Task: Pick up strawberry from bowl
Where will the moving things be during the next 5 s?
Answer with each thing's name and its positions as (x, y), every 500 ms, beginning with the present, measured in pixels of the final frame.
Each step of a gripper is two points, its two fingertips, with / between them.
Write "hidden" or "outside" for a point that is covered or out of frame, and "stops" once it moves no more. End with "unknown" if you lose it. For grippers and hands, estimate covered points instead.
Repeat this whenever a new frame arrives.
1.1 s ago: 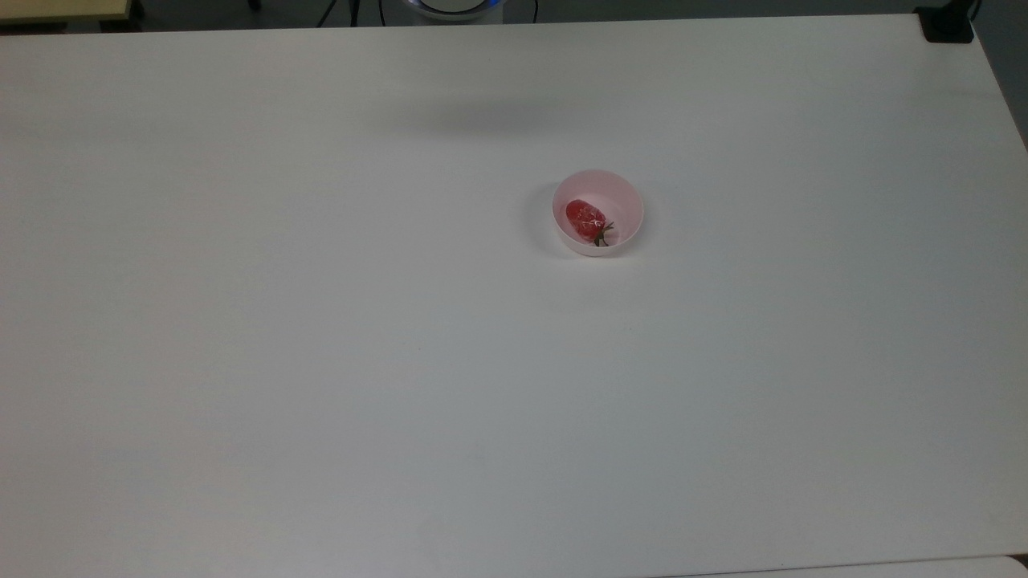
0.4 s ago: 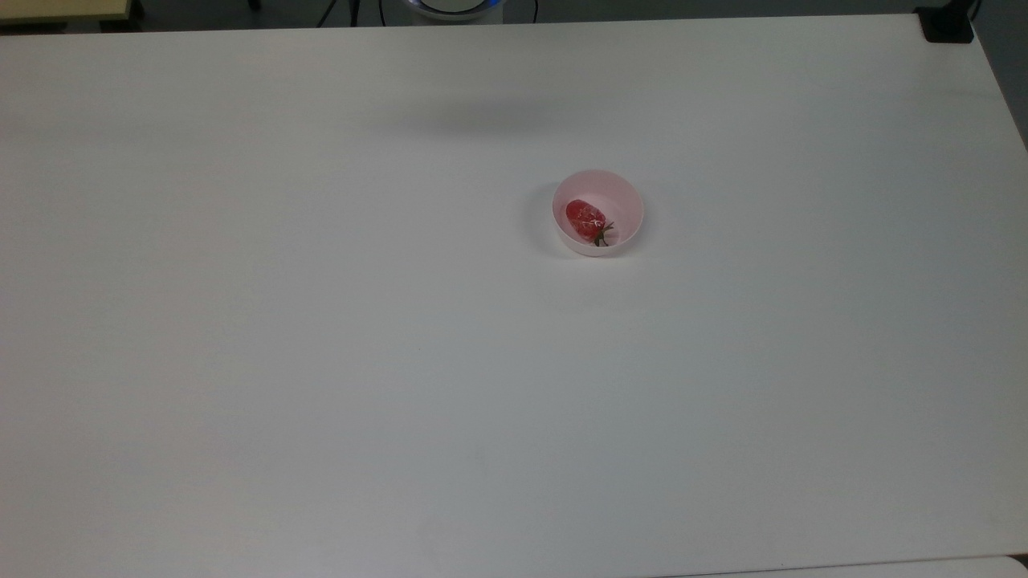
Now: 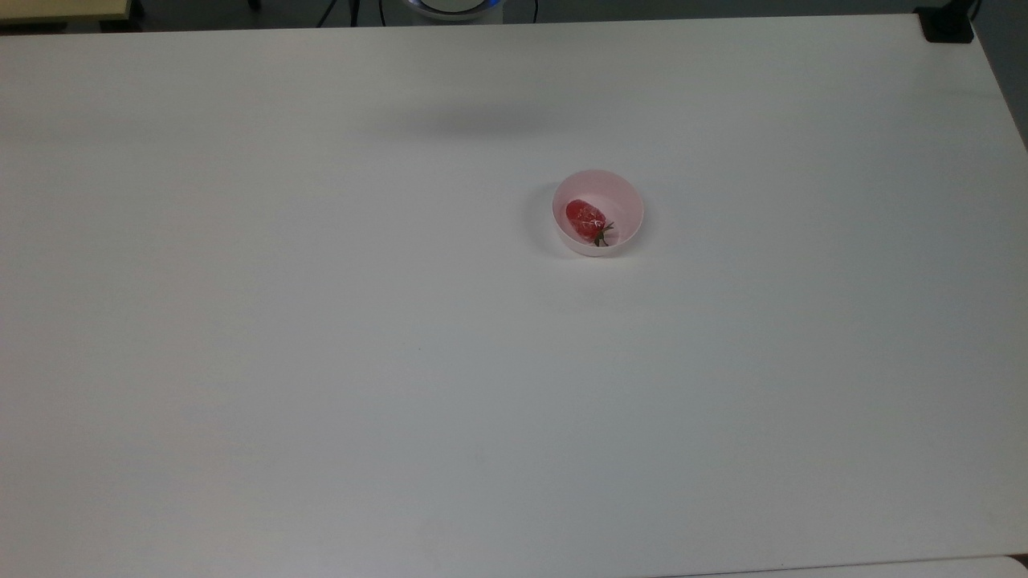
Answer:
red strawberry: (589, 222) (589, 222) (589, 222) (589, 222) (589, 222) (589, 222) (589, 222) (589, 222) hidden (586, 215) (564, 195)
black robot gripper: outside (357, 60)/(450, 45) (503, 134)/(583, 145) (535, 193)/(608, 184) (547, 220)/(607, 207) (570, 220)/(624, 206) (576, 226)/(627, 213) (575, 231)/(621, 219) (579, 237)/(615, 225) (573, 236)/(608, 225) (546, 214)/(581, 207)

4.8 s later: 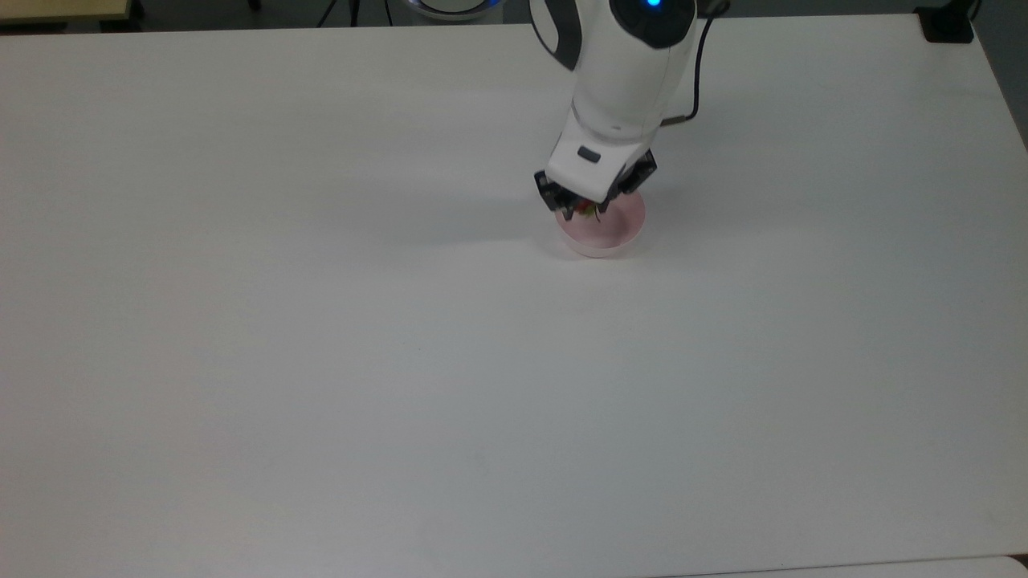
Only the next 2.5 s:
red strawberry: (583, 201) (525, 184) (479, 198) (469, 204) stops
black robot gripper: (567, 220)/(601, 212) (505, 202)/(541, 198) (460, 212)/(495, 213) (426, 208)/(494, 217) (387, 147)/(470, 163) (318, 27)/(416, 50)

